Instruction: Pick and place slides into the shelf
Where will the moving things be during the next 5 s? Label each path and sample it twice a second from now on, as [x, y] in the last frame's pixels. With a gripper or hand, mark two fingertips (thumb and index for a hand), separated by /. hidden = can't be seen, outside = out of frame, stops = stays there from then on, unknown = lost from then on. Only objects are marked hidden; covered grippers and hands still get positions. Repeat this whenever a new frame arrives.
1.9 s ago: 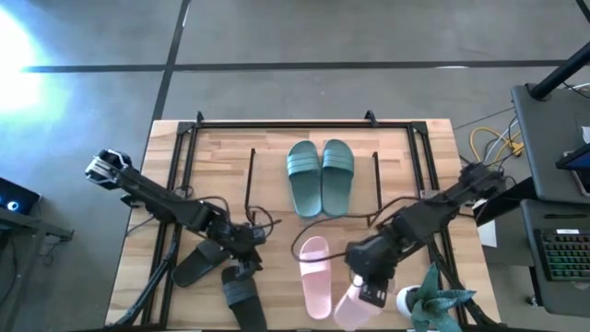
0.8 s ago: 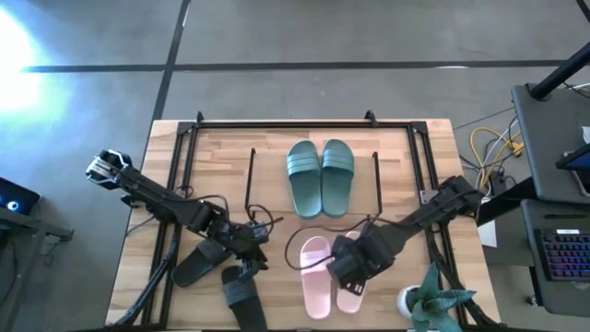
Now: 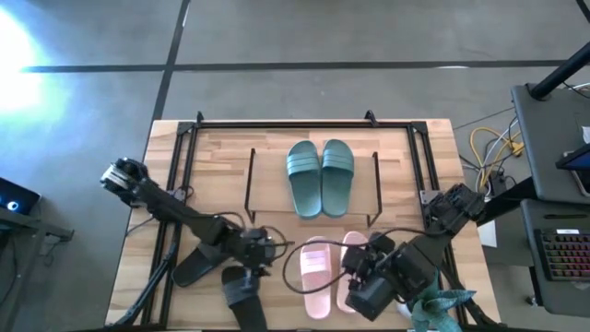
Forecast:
pink slide sandal: [316, 278] [316, 278] [326, 272] stops
robot's left gripper: [272, 268]/[271, 276] [295, 279]/[295, 282] [313, 265]/[313, 268] [241, 262]/[241, 266] [200, 268]/[201, 271] [227, 270]/[229, 271] [225, 257]/[225, 257] [199, 262]/[199, 262] [196, 281]/[196, 281] [204, 246]/[204, 252] [206, 245]/[205, 255]
robot's right gripper: [352, 280]/[358, 265] [368, 298]/[376, 284] [366, 296]/[375, 283] [337, 294]/[342, 279] [320, 281]/[324, 266] [314, 278]/[319, 264] [314, 278]/[320, 265] [318, 277]/[322, 263] [334, 265]/[335, 250] [329, 255]/[333, 241] [327, 251]/[332, 238]

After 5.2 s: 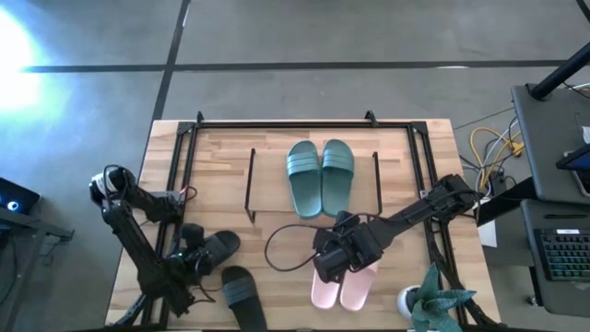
black slide sandal: [206, 259] [206, 259] [206, 259] [206, 259] [210, 259] [230, 258] [250, 256] [267, 250] [277, 240] stops
robot's left gripper: [211, 241]/[211, 250] [217, 235]/[217, 236] [218, 235]/[218, 235] [209, 256]/[206, 263] [210, 245]/[208, 256] [217, 241]/[217, 241] [240, 240]/[240, 240] [264, 227]/[264, 228] [262, 226]/[267, 235] [241, 275]/[242, 287] [242, 298]/[244, 310]
robot's right gripper: [327, 252]/[332, 238] [327, 252]/[332, 238] [329, 253]/[333, 239] [332, 253]/[336, 239] [332, 251]/[335, 237] [332, 251]/[335, 237] [333, 245]/[338, 232] [350, 234]/[357, 221] [354, 242]/[361, 229] [358, 248]/[364, 234] [358, 248]/[363, 234]

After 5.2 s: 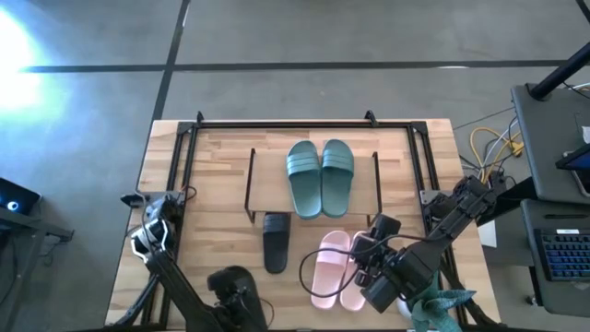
black slide sandal: [244, 302] [241, 292] [238, 282] [237, 276] [236, 271] [236, 270] [236, 270] [236, 270] [235, 268] [234, 267] [238, 269]
robot's left gripper: [238, 289]/[242, 300] [239, 288]/[243, 298] [233, 268]/[238, 276] [233, 256]/[237, 264] [227, 250]/[233, 258] [229, 244]/[229, 245] [234, 245]/[234, 245] [231, 254]/[236, 265] [224, 254]/[229, 265] [227, 255]/[233, 266] [232, 244]/[234, 250]

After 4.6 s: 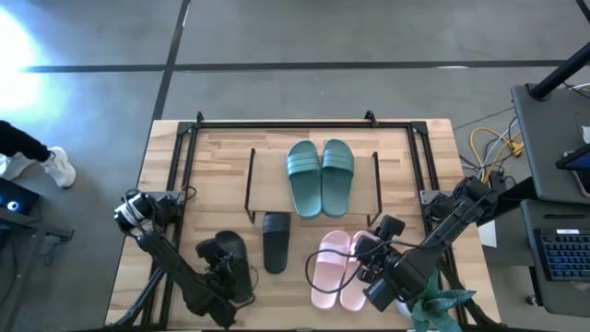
black slide sandal: [234, 267] [239, 270] [257, 271] [295, 265] [311, 254] [305, 251] stops
hand on the right: outside outside outside outside outside outside [15, 141]/[27, 147] [37, 183]/[51, 188] outside outside outside
robot's left gripper: [228, 253]/[233, 264] [234, 245]/[236, 249] [258, 262]/[258, 262] [300, 237]/[300, 237] [311, 227]/[311, 227] [306, 233]/[306, 233] [301, 231]/[302, 234] [299, 232]/[303, 243] [289, 264]/[291, 280] [280, 274]/[282, 291] [277, 279]/[279, 296]
robot's right gripper: [363, 243]/[369, 230] [363, 243]/[369, 230] [363, 244]/[369, 231] [364, 237]/[373, 225] [367, 239]/[375, 227] [368, 240]/[376, 228] [368, 240]/[376, 228] [369, 242]/[377, 230] [377, 286]/[384, 273] [363, 306]/[373, 297] [382, 281]/[389, 275]

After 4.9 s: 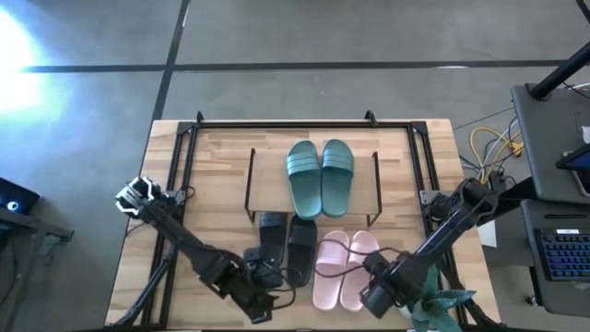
pink slide sandal: [360, 271] [359, 270] [349, 261] [348, 259] [348, 259] [348, 259] [350, 254] [351, 253] [352, 248] [353, 243] [354, 241]
pink slide sandal: [330, 270] [330, 270] [321, 267] [319, 267] [319, 267] [319, 266] [323, 243] [324, 238] stops
black slide sandal: [301, 251] [301, 251] [290, 249] [288, 249] [288, 249] [288, 249] [294, 242] stops
robot's left gripper: [277, 278]/[279, 295] [276, 279]/[278, 296] [275, 278]/[278, 295] [266, 276]/[269, 293] [263, 276]/[266, 293] [250, 279]/[253, 297] [248, 279]/[250, 297] stops
robot's right gripper: [381, 284]/[388, 278] [381, 270]/[382, 268] [365, 253]/[366, 252] [385, 270]/[385, 268] [349, 320]/[350, 319] [325, 315]/[326, 315] [318, 277]/[319, 276] [334, 311]/[335, 310] [353, 289]/[355, 289] [354, 284]/[355, 283] [329, 306]/[330, 305]

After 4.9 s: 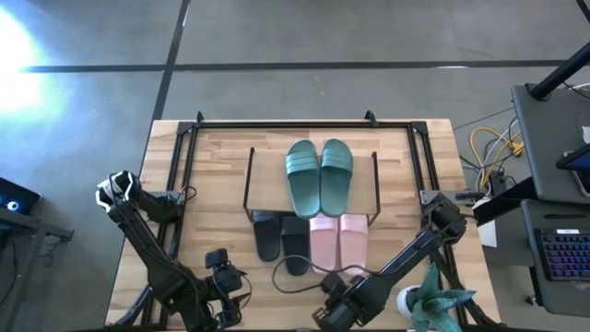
pink slide sandal: [354, 241] [354, 241] [354, 241] [354, 240] [354, 237] [354, 236] [353, 219] stops
pink slide sandal: [324, 238] [324, 238] [324, 238] [324, 235] [324, 229] [324, 226] [324, 226] [324, 224] [322, 215] stops
black slide sandal: [295, 241] [295, 241] [295, 241] [295, 241] [295, 241] [295, 241] [295, 241] [295, 241] [295, 239] [294, 230] [291, 219]
robot's right gripper: [331, 305]/[332, 304] [331, 316]/[332, 315] [329, 314]/[330, 313] [327, 291]/[328, 290] [323, 263]/[324, 263] [354, 290]/[355, 289] [354, 254]/[355, 254] [326, 266]/[327, 266] [316, 278]/[318, 278] [300, 262]/[301, 261] [299, 271]/[300, 271]

